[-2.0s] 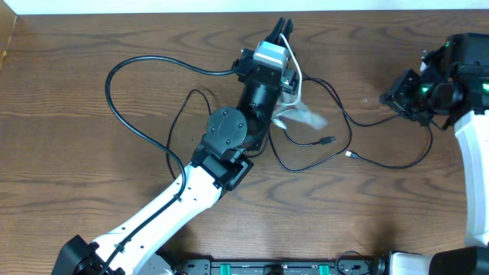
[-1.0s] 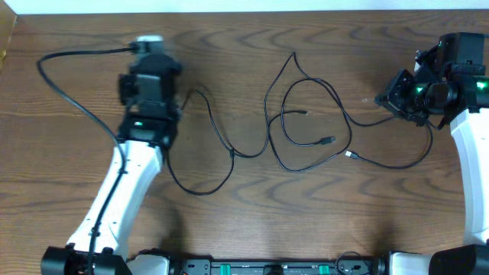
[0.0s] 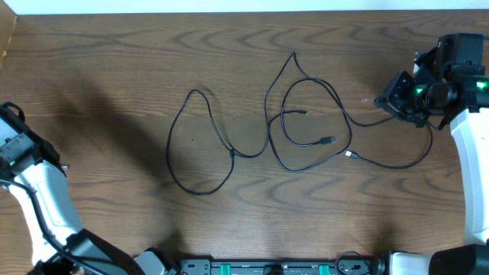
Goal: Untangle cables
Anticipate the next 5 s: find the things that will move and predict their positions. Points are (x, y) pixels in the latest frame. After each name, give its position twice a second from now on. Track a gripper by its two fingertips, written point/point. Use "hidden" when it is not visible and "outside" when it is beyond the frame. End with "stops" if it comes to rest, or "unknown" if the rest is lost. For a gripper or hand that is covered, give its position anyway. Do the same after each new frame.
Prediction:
robot's left gripper: (8, 158)/(9, 157) (16, 160)/(17, 159) (6, 170)/(34, 144) (36, 146)/(67, 123) (156, 105)/(187, 102) (194, 107)/(225, 110) (194, 112)/(225, 115) (194, 113)/(225, 115) (194, 113)/(225, 116) (193, 116)/(224, 118) (193, 117)/(224, 120)
robot's right gripper: (377, 101)/(377, 101) (376, 101)/(377, 101) (376, 100)/(377, 101) (374, 98)/(380, 103) (366, 90)/(387, 108) (364, 87)/(389, 109) (348, 84)/(378, 106) (348, 84)/(378, 106) (348, 84)/(378, 106) (315, 95)/(350, 104) (281, 105)/(316, 107)

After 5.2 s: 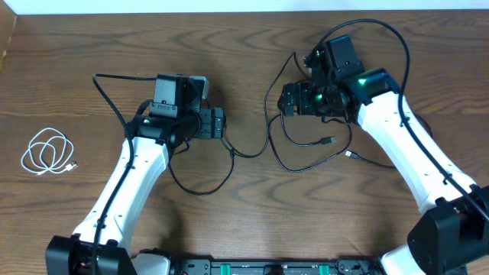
long black cable: (287, 130) (287, 130) (287, 130) (287, 130) (287, 130) (287, 130) (288, 128) (309, 116) (359, 122) (378, 130) (389, 137)
shorter black cable: (308, 128) (308, 128) (308, 128) (308, 128) (308, 128) (308, 128) (306, 128) (310, 126) (352, 126) (369, 130) (377, 134)
robot's left gripper: (193, 117)/(224, 120) (193, 117)/(224, 120) (193, 118)/(224, 121) (193, 118)/(224, 121) (193, 118)/(224, 121) (186, 125)/(218, 127) (183, 128)/(216, 131) stops
robot's right gripper: (280, 104)/(315, 105) (282, 102)/(317, 103) (283, 103)/(318, 104) (282, 101)/(317, 102) (280, 96)/(315, 96) (261, 111)/(292, 110) (271, 116)/(271, 116) (299, 47)/(299, 47) (433, 24)/(433, 24) outside (482, 77)/(482, 77)

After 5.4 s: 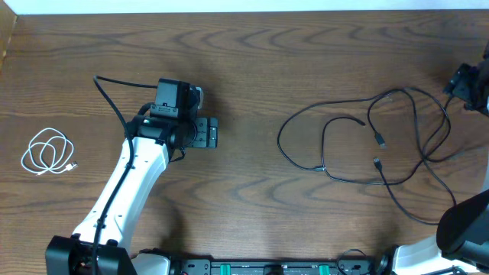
shorter black cable: (384, 137) (384, 137) (384, 137) (384, 137) (384, 137) (384, 137) (378, 111) (373, 91) (362, 89) (346, 88) (340, 89)
robot's left gripper: (183, 131)/(215, 133) (183, 131)/(215, 133) (183, 131)/(215, 133) (183, 131)/(215, 133) (183, 131)/(215, 133) (183, 131)/(215, 133) (183, 131)/(215, 133) (183, 131)/(215, 133) (183, 128)/(216, 130) (217, 109)/(245, 112) (266, 82)/(292, 91)
robot's right gripper: (461, 90)/outside (416, 91)/(455, 109) (341, 99)/(379, 103) (313, 135)/(347, 139) (316, 139)/(336, 143) (325, 143)/(325, 143) (314, 75)/(314, 75) outside (325, 20)/(325, 20) (271, 25)/(271, 25) (258, 16)/(258, 16)

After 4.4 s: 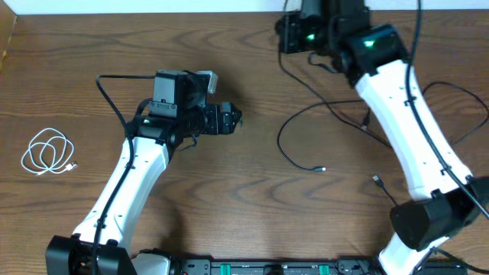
long black cable: (394, 141) (393, 141) (392, 141) (390, 141) (390, 141) (390, 141) (390, 141) (390, 141) (390, 141) (383, 141) (372, 141)
shorter black cable: (348, 88) (341, 89) (335, 90) (329, 92) (329, 92) (329, 93) (329, 93) (329, 93) (329, 94) (306, 100) (280, 102)
robot's left gripper: (211, 113)/(239, 115) (259, 86)/(285, 93) (251, 70)/(281, 76) (250, 58)/(274, 61) (261, 57)/(263, 57) (261, 57)/(263, 57) (261, 57)/(263, 57) (261, 57)/(263, 57) (261, 57)/(263, 58) (216, 64)/(217, 64) (161, 62)/(162, 61)
robot's right gripper: (278, 28)/(278, 28) (259, 16)/(259, 16) (253, 18)/(253, 18) (248, 22)/(248, 22) (245, 24)/(245, 24) (249, 25)/(249, 25) (251, 25)/(251, 25) (250, 26)/(255, 26) (237, 26)/(268, 25) (269, 29)/(307, 32) (294, 68)/(333, 73)

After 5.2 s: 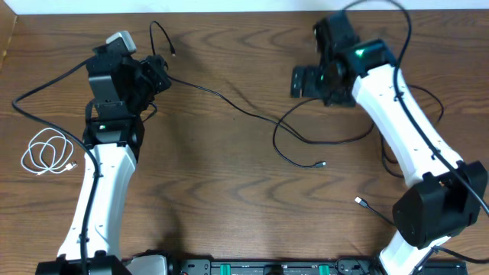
long black cable: (368, 141) (359, 142) (350, 142) (344, 143) (344, 143) (336, 136) (327, 129) (319, 121) (316, 116) (321, 114) (331, 114)
shorter black cable: (271, 102) (244, 104) (215, 107) (191, 115) (193, 120) (201, 119) (209, 119) (231, 115) (263, 115) (257, 114) (240, 110)
robot's left gripper: (158, 59)/(159, 58) (142, 61)/(143, 60) (61, 74)/(62, 73) (34, 88)/(35, 87) (40, 98)/(41, 97) (42, 103)/(44, 102) (57, 114)/(58, 113) (118, 97)/(119, 96) (200, 98)/(201, 98) (163, 109)/(164, 109) (124, 111)/(126, 111)
robot's right gripper: (295, 97)/(332, 103) (299, 125)/(336, 134) (301, 125)/(336, 133) (311, 119)/(347, 127) (318, 129)/(354, 127) (338, 141)/(346, 140) (331, 119)/(331, 119) (313, 84)/(313, 84) (310, 77)/(310, 77) (333, 76)/(333, 76) (351, 83)/(351, 83)

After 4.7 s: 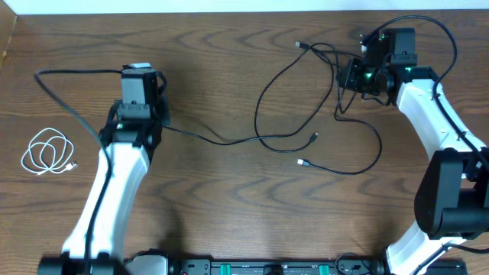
long black cable: (324, 113) (335, 115) stops
shorter black cable: (247, 112) (235, 108) stops
robot's left gripper: (142, 103)/(143, 103) (98, 124)/(125, 116) (126, 113)/(159, 110) (218, 100)/(244, 116) (264, 106)/(284, 127) (277, 110)/(296, 132) (280, 111)/(299, 133) (283, 114)/(298, 133) (290, 122)/(291, 124) (291, 117)/(292, 118) (268, 84)/(270, 85)
robot's right gripper: (339, 76)/(339, 76) (356, 84)/(356, 84) stops

